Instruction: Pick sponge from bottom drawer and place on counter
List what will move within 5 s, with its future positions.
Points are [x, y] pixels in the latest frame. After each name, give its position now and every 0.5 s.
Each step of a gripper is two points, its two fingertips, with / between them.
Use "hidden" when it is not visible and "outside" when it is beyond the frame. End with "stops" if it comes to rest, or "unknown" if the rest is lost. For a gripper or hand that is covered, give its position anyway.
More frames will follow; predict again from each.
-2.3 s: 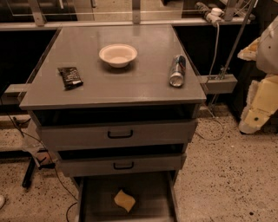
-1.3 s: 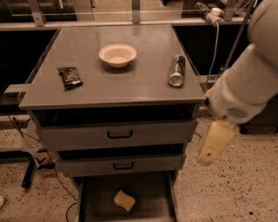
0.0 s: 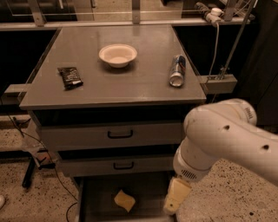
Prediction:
robot gripper: [169, 211]/[179, 159] [164, 212]/[175, 162] [159, 212]/[171, 166] [139, 205]/[155, 167] [132, 202]/[149, 167] [126, 209]/[144, 177] [125, 211]/[144, 182] [126, 211]/[145, 184] [124, 213]/[143, 188] [119, 215]/[139, 192] [116, 218]/[136, 195]

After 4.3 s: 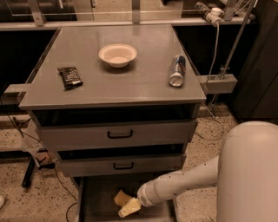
robot gripper: [120, 215]/[140, 191] [117, 217]/[137, 194] [113, 219]/[134, 197] [113, 219]/[133, 197] [113, 220]/[132, 198] [110, 216]/[129, 195] [111, 213]/[128, 193] [111, 212]/[128, 192] [112, 211]/[128, 191] [113, 211]/[128, 191] [116, 207]/[127, 192]

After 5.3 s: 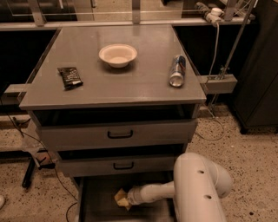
yellow sponge: [125, 199] [127, 198] [129, 197] [131, 199] [133, 200] [135, 202] [137, 204] [138, 203] [142, 201] [144, 200] [142, 202]
robot gripper: [118, 203]/[126, 194] [120, 200]/[126, 193] [122, 197]/[127, 192] [124, 198]/[130, 193] [126, 199]/[133, 194] [128, 200]/[135, 196] [129, 202]/[137, 197] [130, 200]/[139, 195] [133, 196]/[143, 192] [135, 196]/[146, 191] [133, 198]/[144, 193]

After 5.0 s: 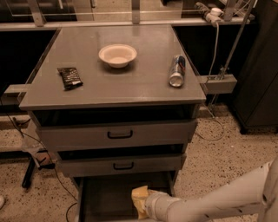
yellow sponge: [142, 202] [142, 201] [141, 196] [136, 185] [127, 163] [122, 153] [122, 145] [120, 120] [116, 99] [112, 78] [113, 74]
robot gripper: [133, 198]/[144, 193] [133, 196]/[145, 190] [131, 192]/[145, 184] [126, 180]/[141, 172] [116, 159]/[132, 150] [110, 149]/[128, 140] [109, 143]/[128, 131] [108, 118]/[126, 106] [104, 97]/[121, 88] [100, 76]/[116, 69] [102, 74]/[117, 66]

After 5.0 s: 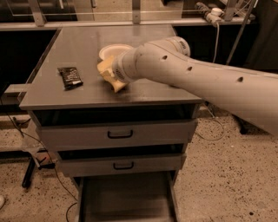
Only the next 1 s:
robot gripper: [102, 74]/[117, 66] [105, 78]/[120, 71] [106, 78]/[121, 70]

